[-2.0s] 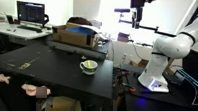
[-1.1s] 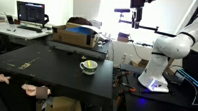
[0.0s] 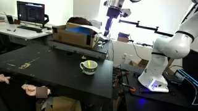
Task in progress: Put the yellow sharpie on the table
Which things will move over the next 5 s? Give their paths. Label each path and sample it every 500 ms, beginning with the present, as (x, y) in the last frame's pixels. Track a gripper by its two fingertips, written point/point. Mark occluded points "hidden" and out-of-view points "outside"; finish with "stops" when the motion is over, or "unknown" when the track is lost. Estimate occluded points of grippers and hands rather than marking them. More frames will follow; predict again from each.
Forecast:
gripper: (107, 34)/(105, 36) (104, 44)/(100, 45) (102, 44)/(97, 45) (96, 48)/(89, 47) (95, 50)/(86, 50) (96, 52)/(87, 52) (94, 53)/(85, 54) (92, 54)/(82, 55) (94, 57)/(84, 57) (94, 58)/(85, 59) (93, 60)/(84, 61)

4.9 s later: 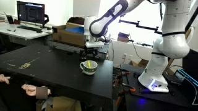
gripper: (93, 60)/(84, 61) (92, 61)/(83, 63) (92, 61)/(84, 63) (91, 61)/(82, 63) (90, 60)/(82, 61) (94, 58)/(86, 58) (97, 60)/(90, 61) (98, 62)/(91, 63) (98, 63)/(91, 65) (96, 63)/(91, 65) (96, 62)/(90, 64)

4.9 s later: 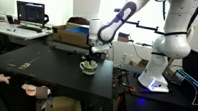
yellow sharpie marker: (89, 66) (89, 66) (89, 66) (89, 66) (90, 66) (90, 65) (89, 64) (89, 60) (90, 53) (92, 47) (95, 49)
gripper: (96, 63)/(90, 64) (94, 63)/(88, 64) (92, 62)/(86, 64) (91, 63)/(86, 64) (90, 63)/(88, 64) (90, 63)/(88, 63) (89, 61)/(87, 61) (89, 57)/(87, 57) (90, 50)/(88, 50) (93, 45)/(91, 44) (96, 46)/(94, 46)

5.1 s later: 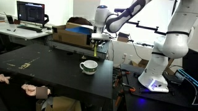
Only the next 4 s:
yellow sharpie marker: (95, 49) (94, 52) (92, 55) (91, 57) (90, 59) stops
gripper: (96, 47)/(94, 47) (94, 49)/(92, 49) (92, 52)/(91, 52) (92, 54)/(90, 55) (93, 53)/(87, 54) (91, 49)/(82, 49) (90, 45)/(81, 43) (93, 46)/(84, 43) (99, 48)/(91, 46)

